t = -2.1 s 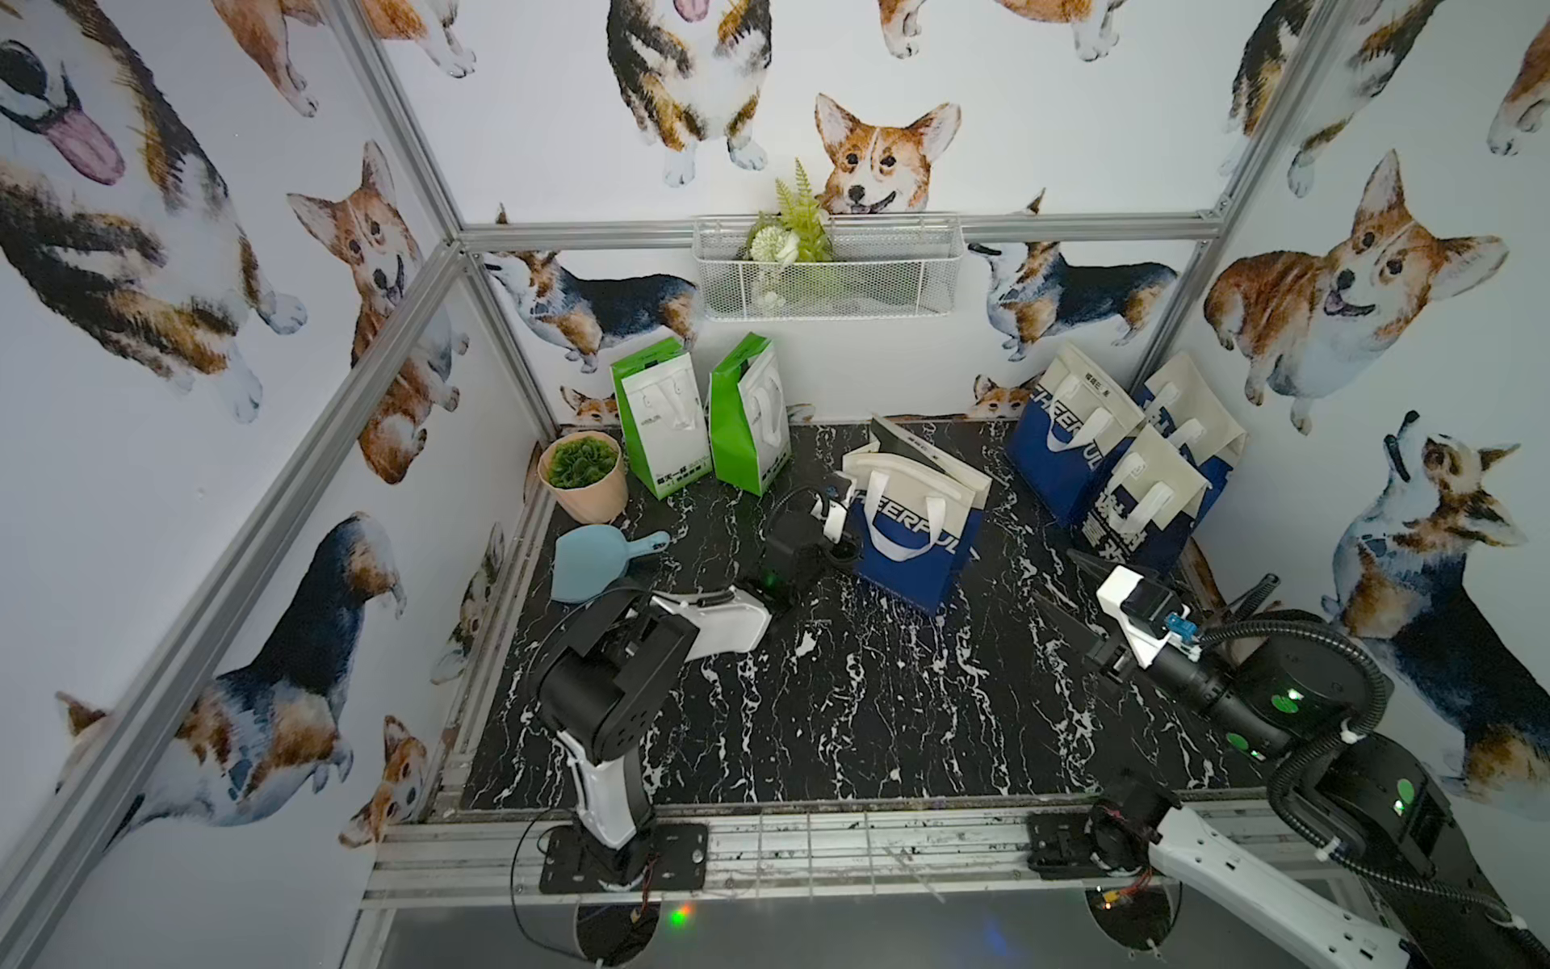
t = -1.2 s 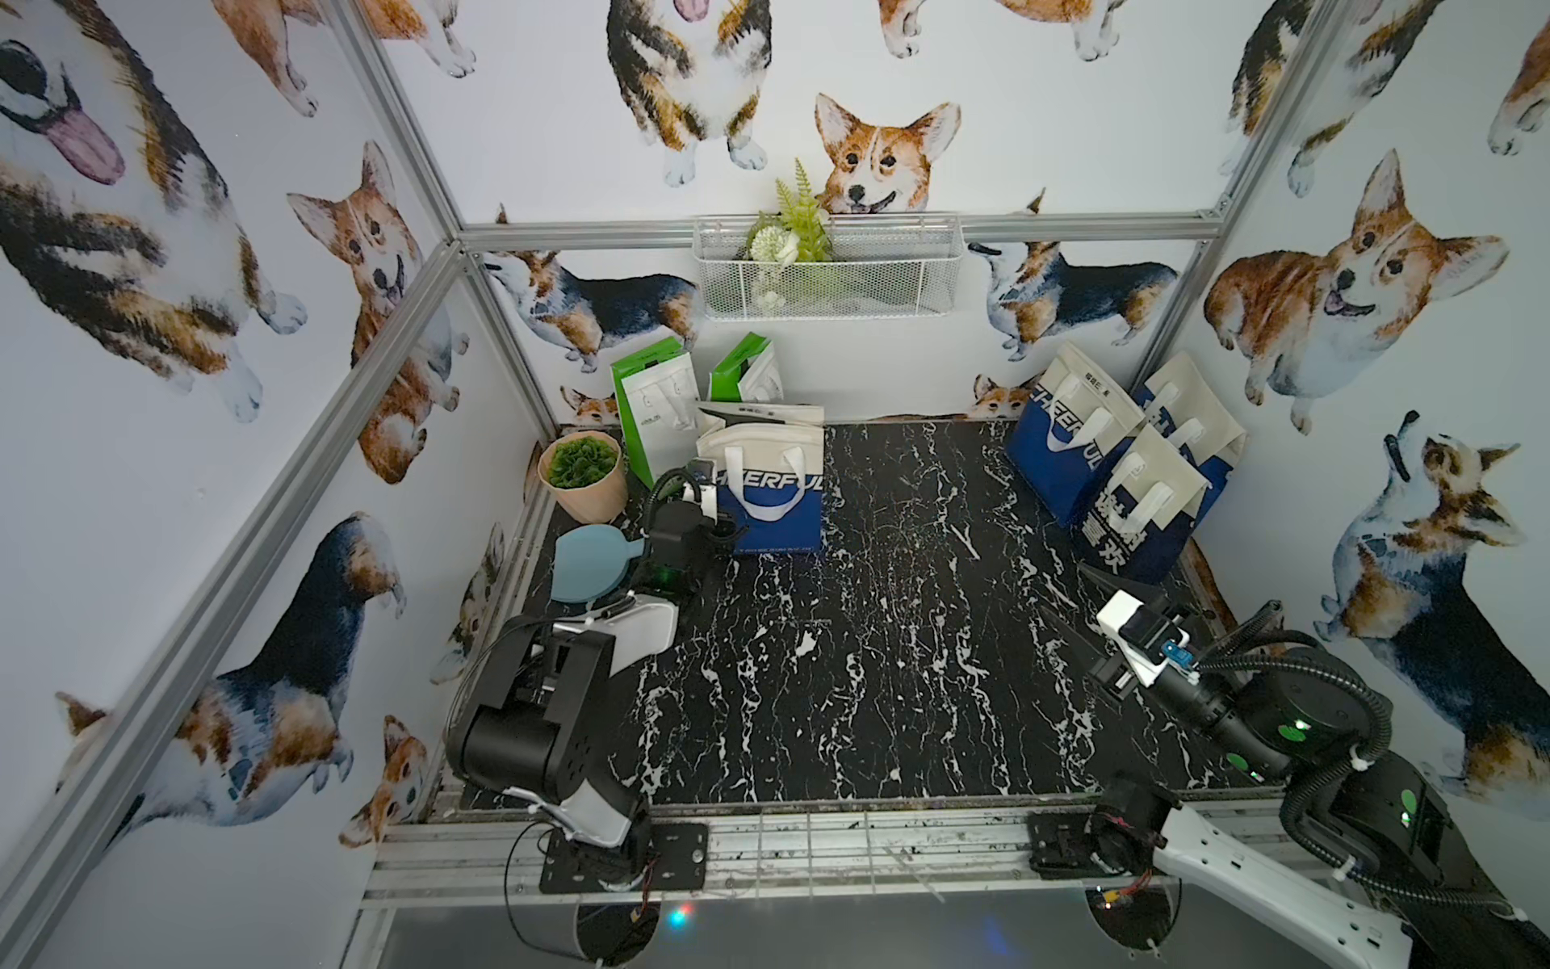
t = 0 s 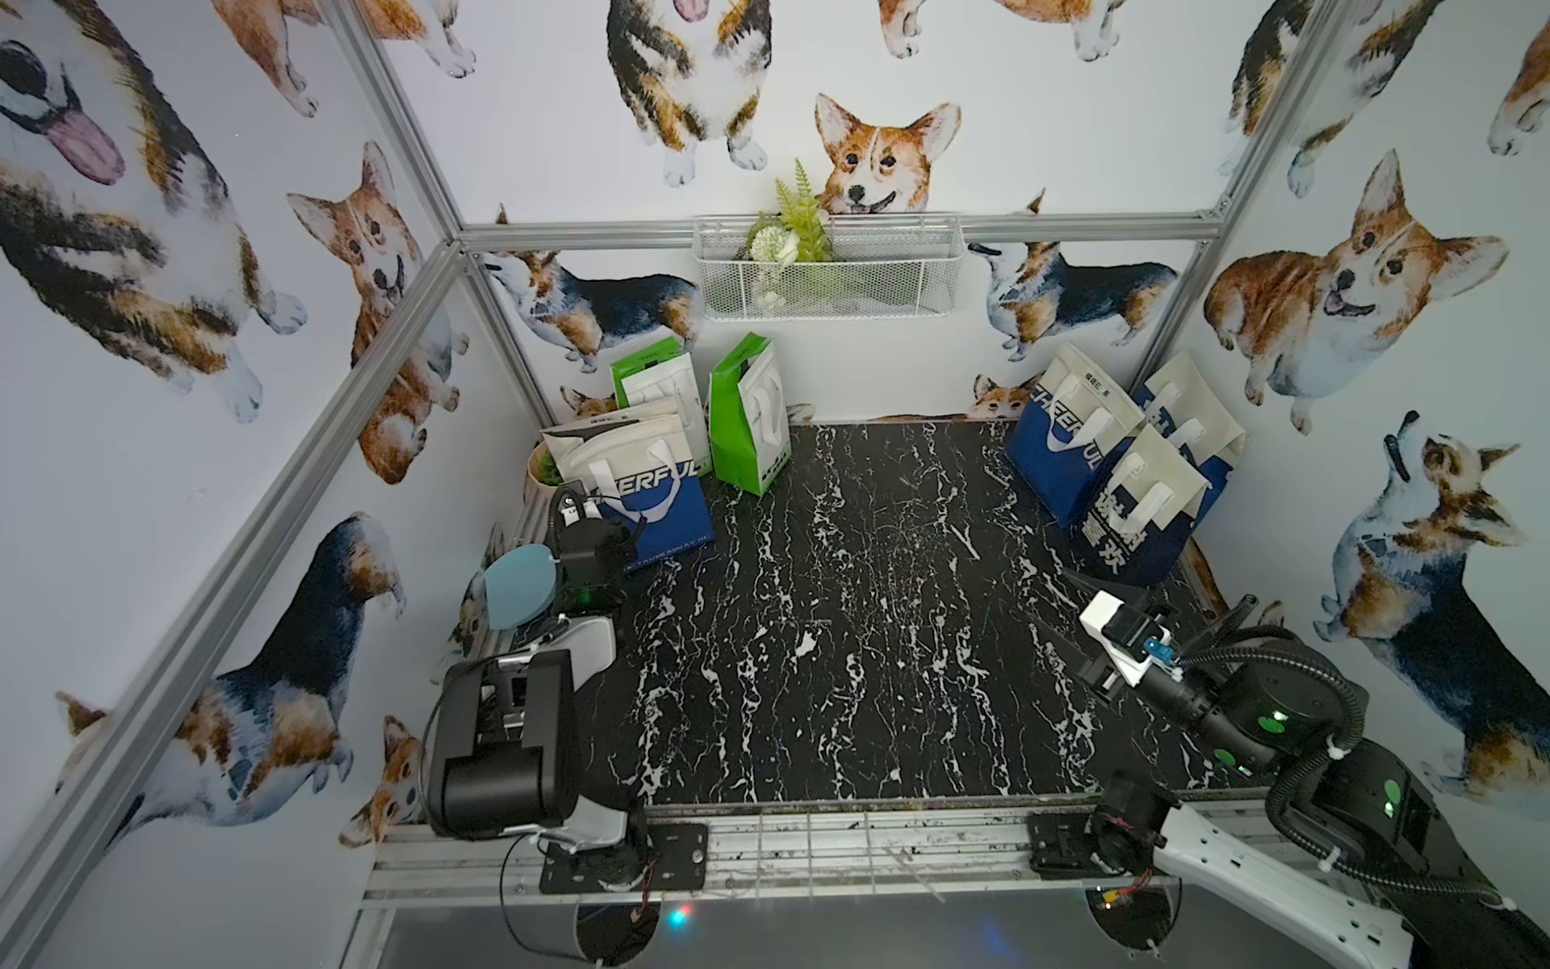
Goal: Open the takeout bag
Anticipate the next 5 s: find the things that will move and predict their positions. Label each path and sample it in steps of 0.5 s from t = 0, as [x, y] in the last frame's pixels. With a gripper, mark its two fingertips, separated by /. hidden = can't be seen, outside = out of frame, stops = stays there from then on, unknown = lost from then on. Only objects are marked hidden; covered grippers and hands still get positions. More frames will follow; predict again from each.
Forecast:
small navy and cream takeout bag: [1143, 506] [1143, 506] [1142, 507] [1139, 509] [1134, 511] [1127, 517] [1027, 550] [953, 581] [901, 608] [884, 618] [890, 614]
left gripper: [632, 516]/[642, 523] [618, 538]/[651, 555] [655, 559]/[673, 599] [724, 594]/[731, 622] [738, 603]/[743, 629] [737, 605]/[741, 632] [740, 604]/[745, 631] [757, 607]/[761, 635] [781, 613]/[782, 642] [844, 648]/[853, 672] [858, 629]/[867, 655]
right gripper: [1027, 615]/[1061, 567] [1015, 610]/[1049, 569] [1028, 572]/[1064, 540] [1108, 527]/[1142, 504] [1119, 527]/[1144, 501] [1115, 526]/[1131, 506] [1025, 554]/[1036, 540] [962, 587]/[971, 575] [918, 621]/[928, 609] [926, 637]/[936, 615] [940, 606]/[951, 577]

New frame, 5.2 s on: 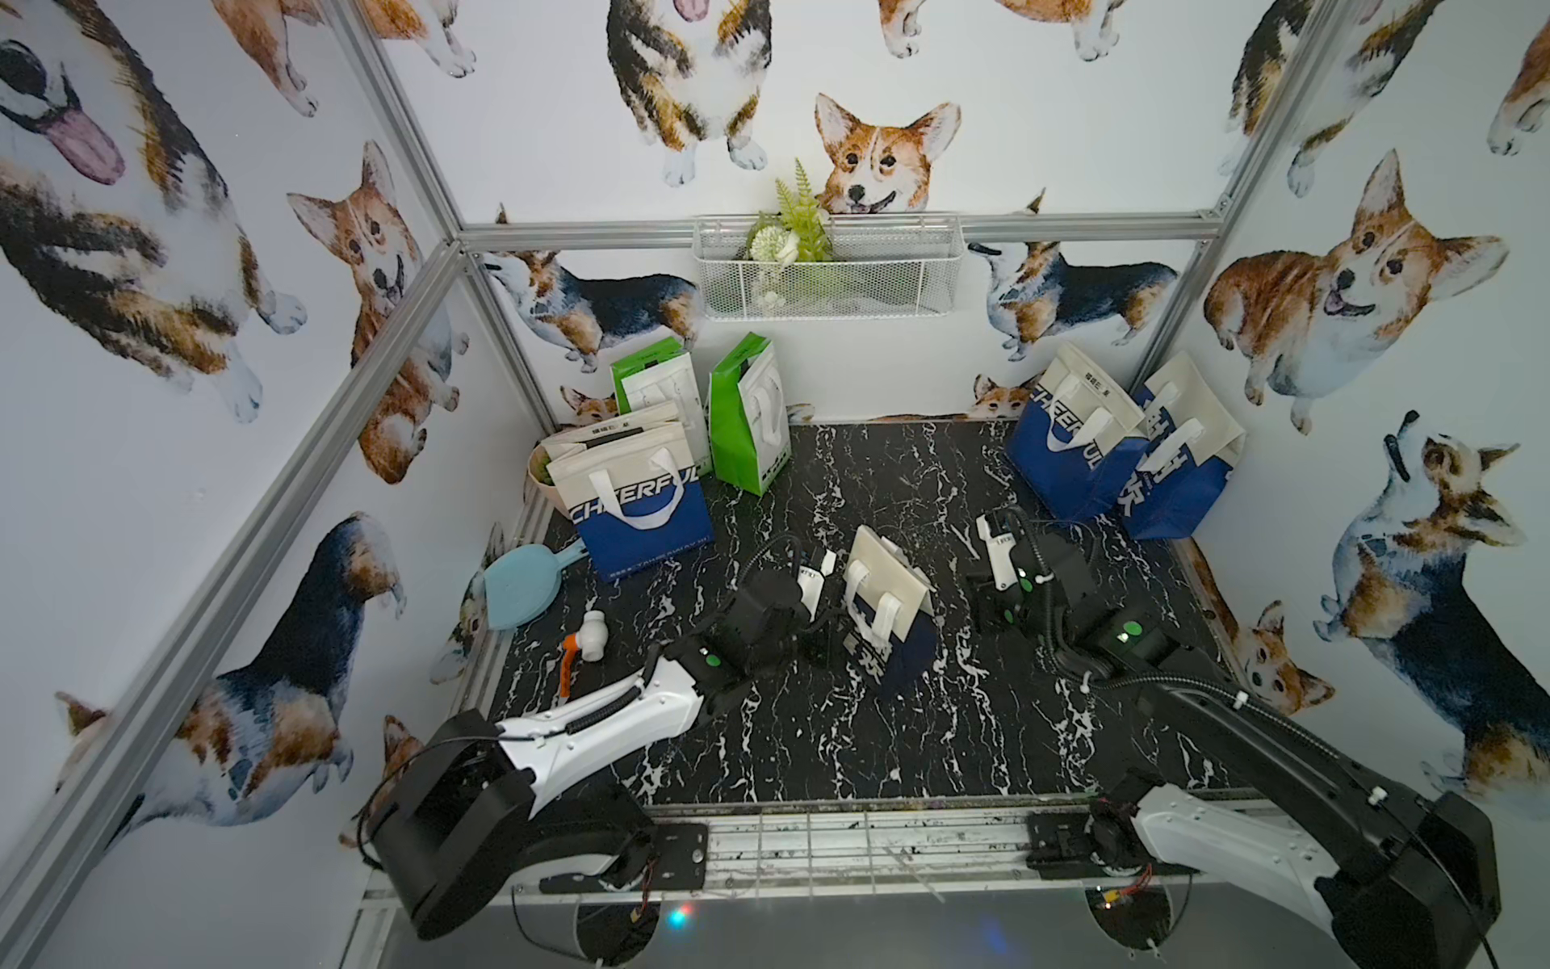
left gripper: [862, 623]/[872, 649] [872, 587]/[875, 612] [883, 552]/[879, 574] [846, 576]/[849, 604] [865, 688]/[869, 719] [911, 642]/[920, 664] [901, 623]/[912, 642] [880, 610]/[890, 627] [867, 605]/[876, 618] stops
right gripper: [945, 596]/[957, 564] [939, 620]/[950, 591] [933, 644]/[943, 617] [946, 644]/[954, 617] [957, 644]/[964, 615] [959, 647]/[966, 620] [959, 647]/[966, 620] [968, 647]/[970, 616] [976, 647]/[974, 613] [975, 638]/[972, 605] [961, 605]/[968, 580]

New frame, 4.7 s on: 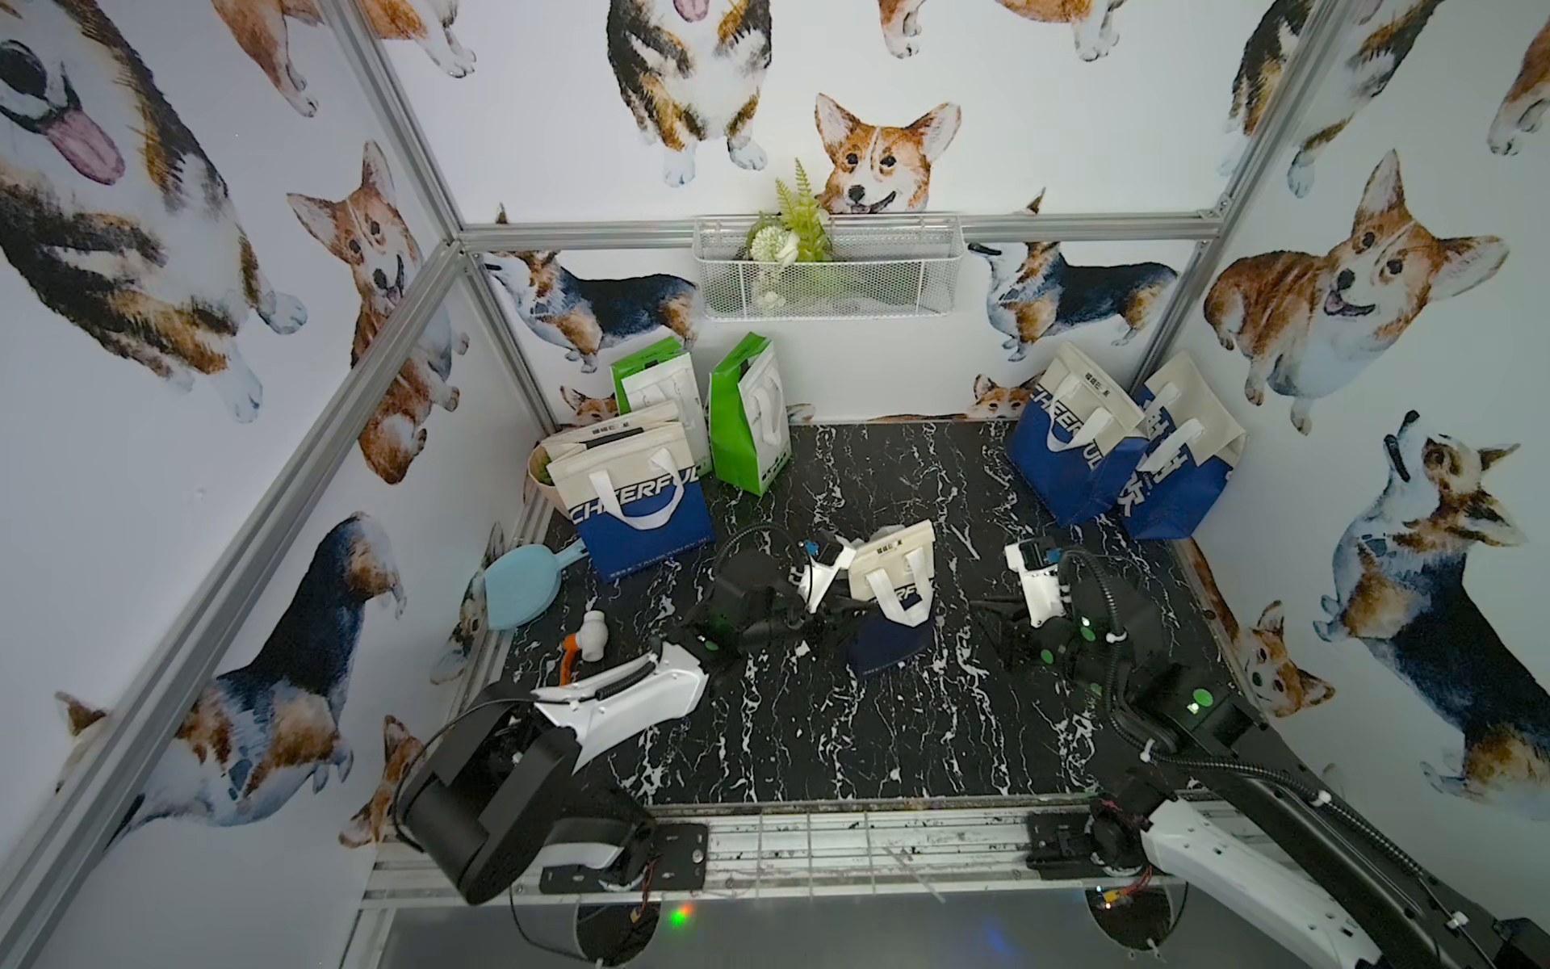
right gripper: [974, 630]/[971, 598] [955, 592]/[966, 570] [945, 574]/[964, 557] [945, 574]/[964, 557] [927, 579]/[946, 566] [897, 570]/[917, 562] [869, 556]/[891, 542] [851, 547]/[874, 522] [847, 546]/[869, 518] [848, 539]/[866, 517] [858, 529]/[867, 521]

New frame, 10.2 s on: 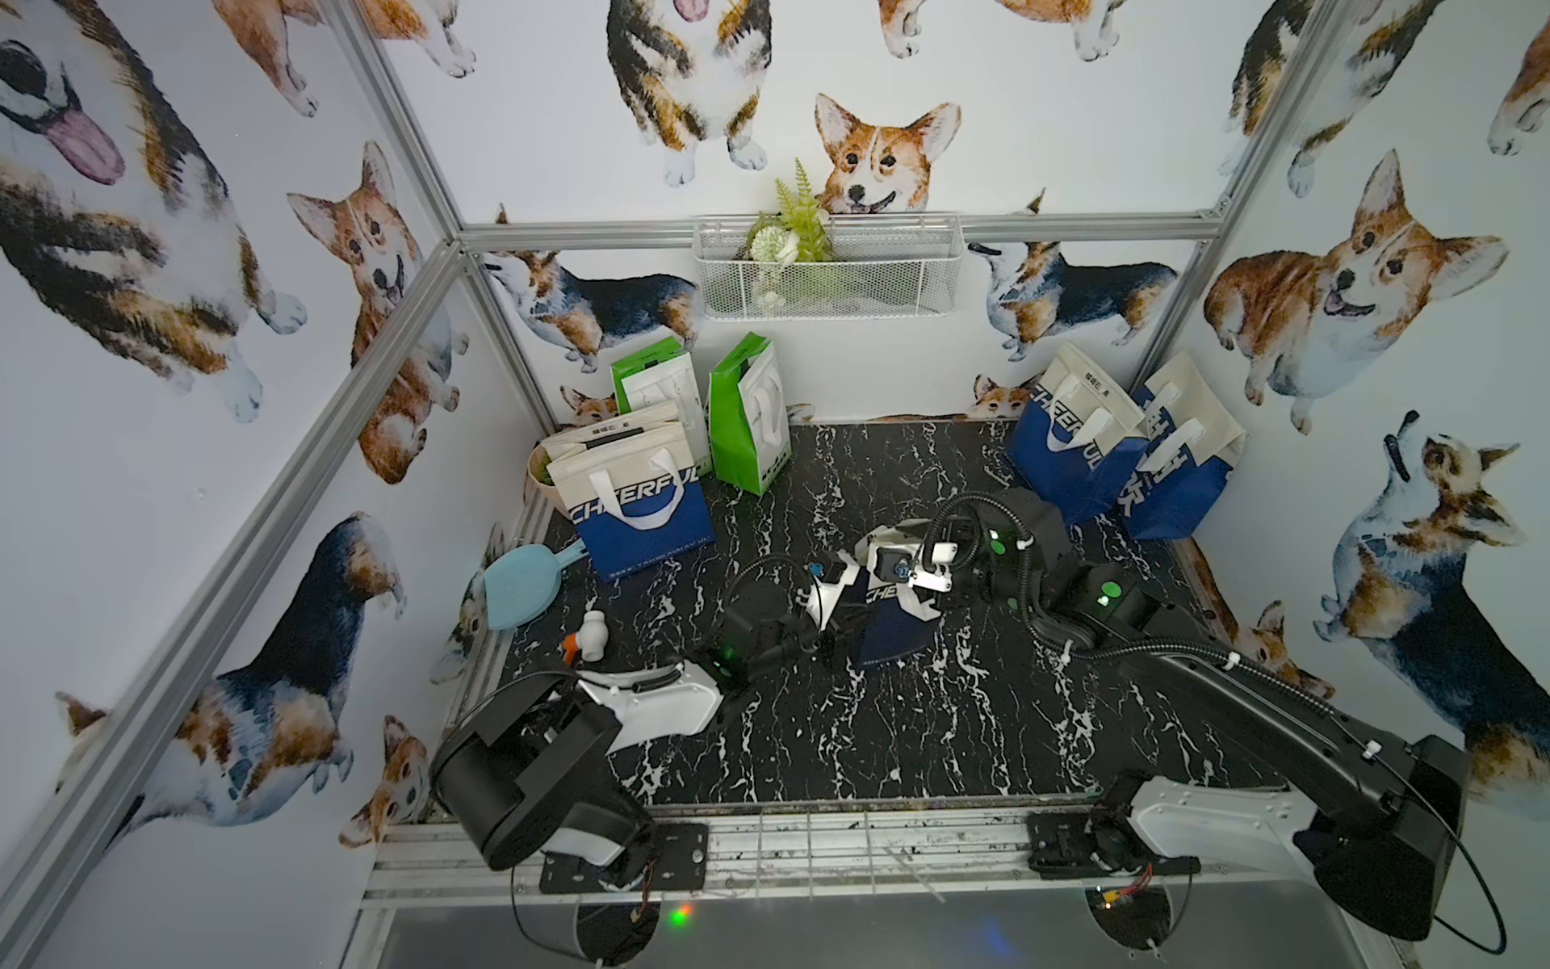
right gripper: [879, 545]/[891, 531] [879, 543]/[894, 531] [880, 541]/[895, 529] [884, 534]/[899, 523] [890, 532]/[905, 520] [894, 540]/[911, 523] [886, 538]/[903, 526] [877, 529]/[899, 523] [872, 516]/[903, 521] [949, 504]/[976, 540] [1034, 577]/[1056, 581]

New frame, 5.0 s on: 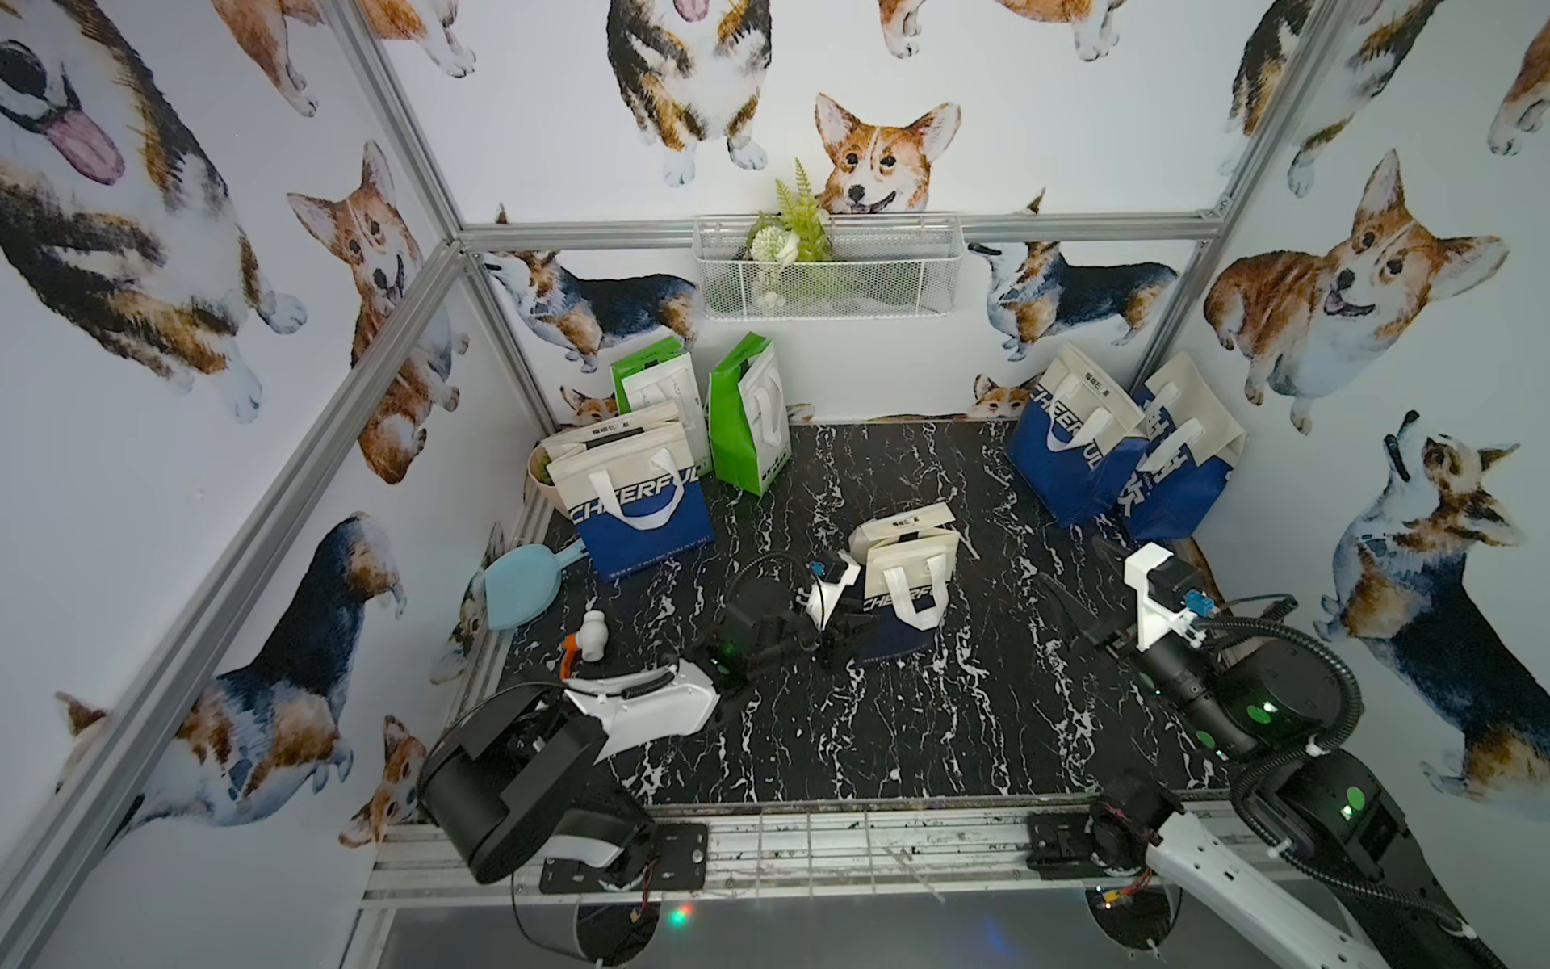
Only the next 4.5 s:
small navy and cream takeout bag: [903, 584] [906, 579] [886, 569] [865, 559] [830, 531] [794, 498] [764, 469] [754, 472] stops
left gripper: [881, 603]/[886, 613] [884, 598]/[889, 608] [869, 581]/[874, 591] [854, 564]/[859, 574] [820, 532]/[825, 542] [785, 506]/[790, 516] [756, 490]/[761, 500] [747, 497]/[752, 506] [740, 484]/[751, 509] [733, 526]/[739, 555]
right gripper: [1034, 577]/[1056, 581] [1039, 589]/[1056, 579] [1036, 593]/[1054, 579] [1033, 597]/[1052, 579] [1026, 598]/[1048, 578] [1015, 599]/[1045, 575] [1003, 601]/[1042, 572] [998, 601]/[1039, 570] [1000, 601]/[1041, 569] [981, 570]/[1016, 536]

